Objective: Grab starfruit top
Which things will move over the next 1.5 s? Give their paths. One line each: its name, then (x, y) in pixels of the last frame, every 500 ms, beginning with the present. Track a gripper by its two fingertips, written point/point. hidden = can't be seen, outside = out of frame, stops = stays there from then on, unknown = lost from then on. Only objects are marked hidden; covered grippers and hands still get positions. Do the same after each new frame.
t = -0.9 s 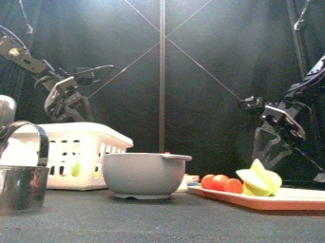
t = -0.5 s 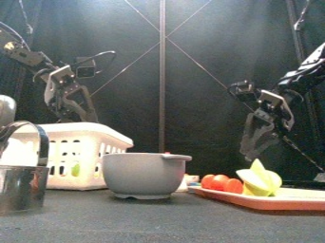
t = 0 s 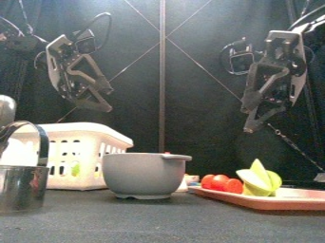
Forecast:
left gripper: (111, 92)/(110, 110) (109, 96)/(109, 112) (108, 99)/(108, 114) (105, 102)/(106, 116)
right gripper: (244, 112)/(247, 131) (249, 130)/(265, 149) (254, 149)/(282, 166) (256, 169)/(284, 183)

